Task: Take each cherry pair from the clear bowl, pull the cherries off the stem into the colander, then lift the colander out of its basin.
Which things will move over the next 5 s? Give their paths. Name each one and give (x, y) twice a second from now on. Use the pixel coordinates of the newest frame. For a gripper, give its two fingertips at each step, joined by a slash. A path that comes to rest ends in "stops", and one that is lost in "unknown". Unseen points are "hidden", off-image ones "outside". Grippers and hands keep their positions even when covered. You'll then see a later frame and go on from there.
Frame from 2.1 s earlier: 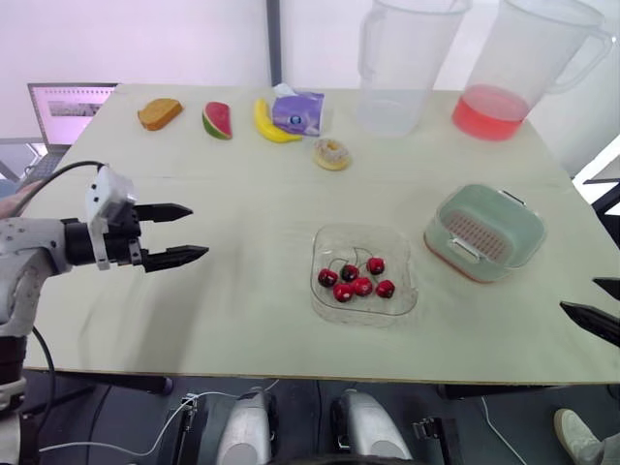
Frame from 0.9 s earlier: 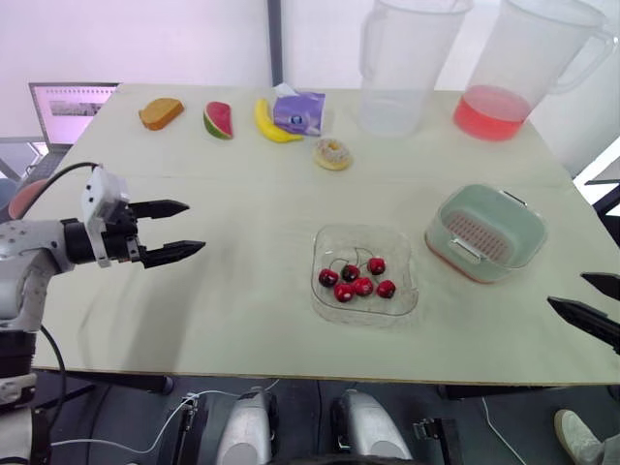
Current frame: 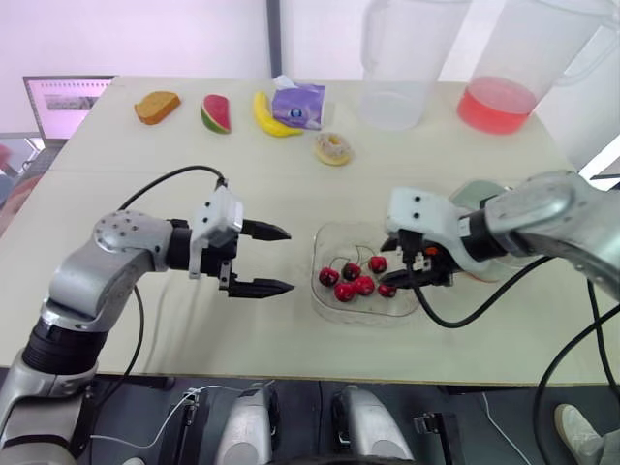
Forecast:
red cherry: (386, 289) (386, 289) (392, 289) (392, 281) (389, 270) (377, 242) (374, 243) (371, 245) (369, 247) (365, 246) (358, 242)
red cherry: (362, 286) (362, 286) (366, 287) (365, 280) (362, 271) (350, 232) (349, 242) (347, 248) (343, 250) (337, 247) (331, 241)
dark red cherry: (327, 277) (327, 277) (331, 283) (331, 287) stops
forked green cherry stem: (373, 277) (373, 277) hidden hidden hidden (361, 213) (359, 223) (357, 230) (353, 232) (347, 231) (343, 227)
clear plastic bowl: (363, 274) (363, 274) (369, 277) (371, 279) stops
left gripper: (291, 237)/(294, 287) (295, 235)/(301, 285) (298, 235)/(305, 284) (299, 235)/(307, 284) (299, 235)/(308, 284) (306, 208)/(315, 256) (331, 200)/(349, 233) (349, 201)/(371, 222) (356, 214)/(371, 226) (361, 219)/(364, 223) (356, 216)/(359, 220)
right gripper: (381, 249)/(379, 281) (382, 263)/(383, 293) (388, 276)/(389, 295) (388, 272)/(388, 289) (386, 263)/(386, 280) (380, 234)/(379, 251) (371, 235)/(376, 253) (365, 237)/(373, 255) (362, 238)/(371, 257) (361, 234)/(365, 257) (360, 222)/(353, 255)

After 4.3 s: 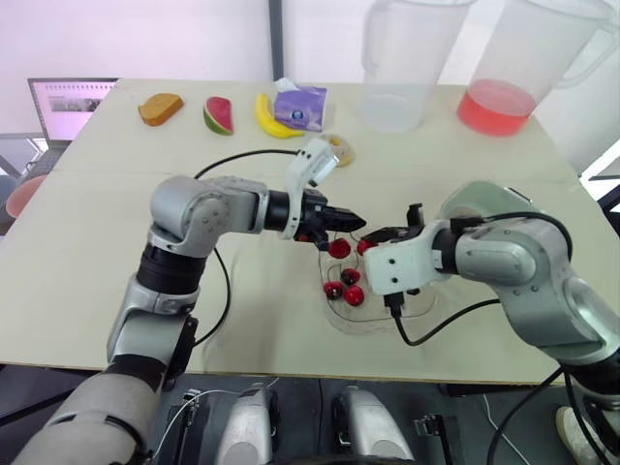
red cherry: (367, 248) (361, 244) (354, 240) (354, 237) (357, 233) (389, 231) (441, 231) (493, 230) (512, 235) (505, 247) hidden
red cherry: (339, 249) (333, 243) (328, 238) (327, 234) (329, 233) (330, 232) stops
forked green cherry stem: (349, 232) (344, 228) (340, 224) (339, 222) (341, 220) (343, 220) (345, 221) (348, 222) stops
left gripper: (362, 220)/(366, 224) (358, 217)/(361, 221) (353, 214)/(357, 218) (353, 211)/(356, 215) (356, 209)/(359, 213) (357, 208)/(360, 212) (358, 207)/(360, 211) stops
right gripper: (361, 238)/(369, 258) (361, 227)/(358, 256) (360, 215)/(347, 254) (357, 210)/(337, 251) (355, 218)/(339, 244) (385, 224)/(374, 238) (435, 225)/(425, 235) (485, 225)/(476, 231) (505, 227)/(494, 231) (504, 180)/(470, 190) (410, 192)/(377, 216)

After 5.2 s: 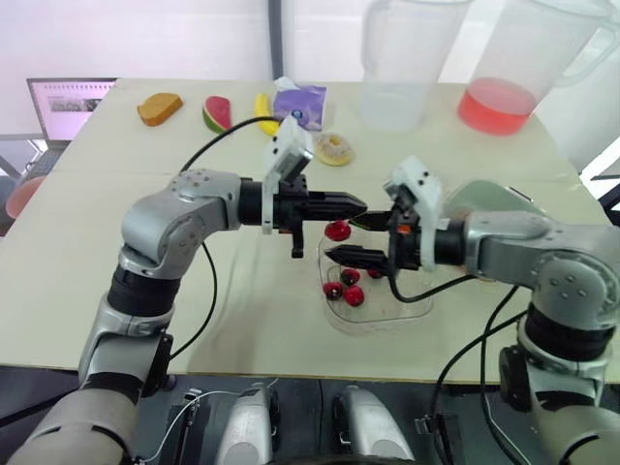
red cherry: (337, 231) (340, 233) (343, 235) (370, 251) (523, 224) (521, 228) (520, 241) (517, 242) hidden hidden hidden
forked green cherry stem: (354, 220) (354, 220) (355, 221) (355, 222) (353, 226) (354, 226) (348, 224) (291, 225) (243, 243) (222, 251) hidden
left gripper: (364, 203)/(367, 207) (365, 204)/(368, 208) (365, 204)/(368, 208) (365, 202)/(368, 206) (363, 208)/(366, 212) (364, 207)/(367, 211) (357, 205)/(360, 209) (295, 206)/(298, 209) (240, 227)/(243, 230) (207, 234)/(226, 233) (231, 236)/(251, 254)
right gripper: (348, 221)/(325, 253) (344, 225)/(327, 248) (341, 229)/(329, 243) (367, 245)/(356, 258) (518, 222)/(508, 229) (516, 225)/(505, 232) (488, 175)/(453, 195) (408, 221)/(388, 263) (384, 228)/(369, 275) (379, 226)/(365, 275) (383, 230)/(368, 278)

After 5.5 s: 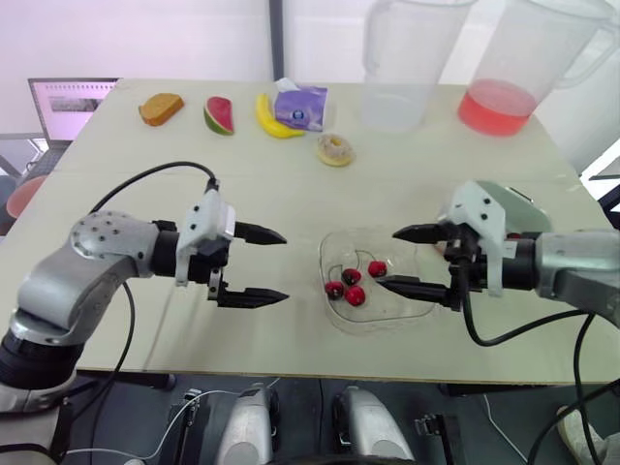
red cherry: (377, 269) (377, 269) (377, 269) (377, 269) (378, 266) (382, 255) (379, 237) (370, 220) stops
dark red cherry: (351, 277) (351, 277) (351, 277) (351, 277) (350, 273) (349, 262) (345, 242) (340, 227) (337, 231) (334, 227) (336, 233)
forked green cherry stem: (362, 258) (362, 258) (362, 258) (363, 257) (364, 253) (367, 241) (365, 220) (358, 202) (356, 202) (356, 199) (356, 204)
left gripper: (287, 242)/(289, 296) (295, 236)/(298, 289) (303, 236)/(307, 289) (304, 241)/(309, 295) (303, 240)/(308, 293) (306, 229)/(313, 281) (316, 207)/(330, 242) (340, 185)/(355, 193) (359, 182)/(364, 184) (362, 178)/(366, 181) (360, 186)/(364, 189)
right gripper: (392, 235)/(375, 280) (389, 242)/(375, 285) (382, 255)/(376, 294) (377, 255)/(375, 290) (377, 256)/(373, 283) (382, 247)/(379, 266) (381, 228)/(376, 244) (372, 210)/(366, 228) stops

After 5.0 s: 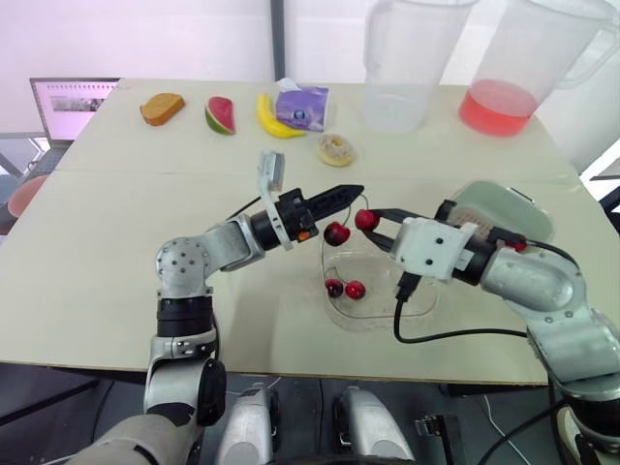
red cherry: (366, 220) (334, 228) (339, 228) (343, 228) (356, 250) (409, 249) (470, 241) hidden hidden hidden hidden
dark red cherry: (336, 233) (302, 232) (305, 231) (308, 231) (310, 226) (311, 224) (312, 224) (314, 222) (319, 219) stops
forked green cherry stem: (356, 204) (328, 212) (332, 213) (336, 214) (338, 211) (339, 210) (340, 209) (343, 206) (348, 203) (345, 205) (343, 206)
left gripper: (360, 186)/(364, 189) (338, 198)/(342, 201) (345, 199)/(348, 203) (351, 201)/(354, 205) (354, 195)/(358, 198) (356, 191)/(359, 195) (357, 190)/(360, 193) (360, 186)/(363, 190) (365, 182)/(368, 186) (362, 186)/(365, 190) (359, 191)/(362, 195)
right gripper: (369, 210)/(362, 231) (392, 203)/(374, 246) (371, 209)/(354, 242) (350, 214)/(333, 237) (356, 238)/(343, 257) (407, 237)/(395, 250) (467, 229)/(456, 234) (454, 224)/(441, 240) (391, 220)/(374, 260) (355, 217)/(341, 244) (319, 215)/(309, 229)

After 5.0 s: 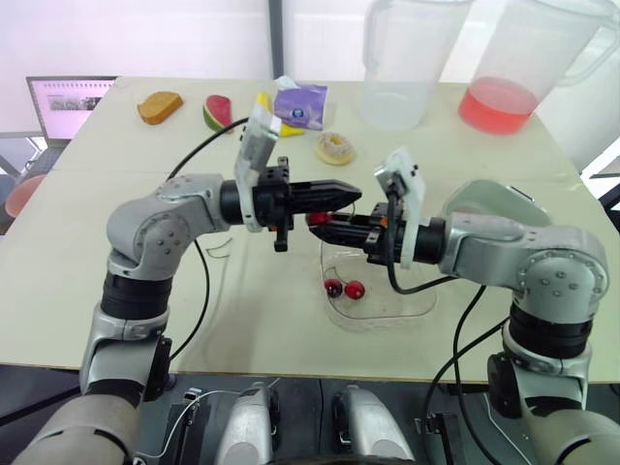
dark red cherry: (319, 217) (333, 244) (367, 249) (418, 223) (452, 220) (477, 218) hidden (471, 215) hidden hidden hidden
forked green cherry stem: (343, 206) (343, 211) (339, 210) (334, 215) (332, 225) (329, 232) (321, 229) (287, 231) (234, 240) (227, 247) (227, 250)
left gripper: (359, 191)/(362, 195) (357, 193)/(361, 197) (356, 189)/(359, 193) (351, 197)/(354, 200) (350, 207)/(353, 210) (348, 214)/(350, 217) (338, 212)/(341, 216) (301, 214)/(304, 217) (239, 224)/(242, 226) (224, 228)/(236, 232) (213, 228)/(241, 234)
right gripper: (319, 215)/(309, 229) (335, 242)/(325, 255) (370, 247)/(360, 259) (423, 222)/(412, 231) (459, 216)/(446, 226) (481, 204)/(462, 218) (451, 190)/(424, 220) (399, 228)/(387, 276) (393, 230)/(382, 279) (393, 228)/(380, 275) (392, 229)/(379, 275)

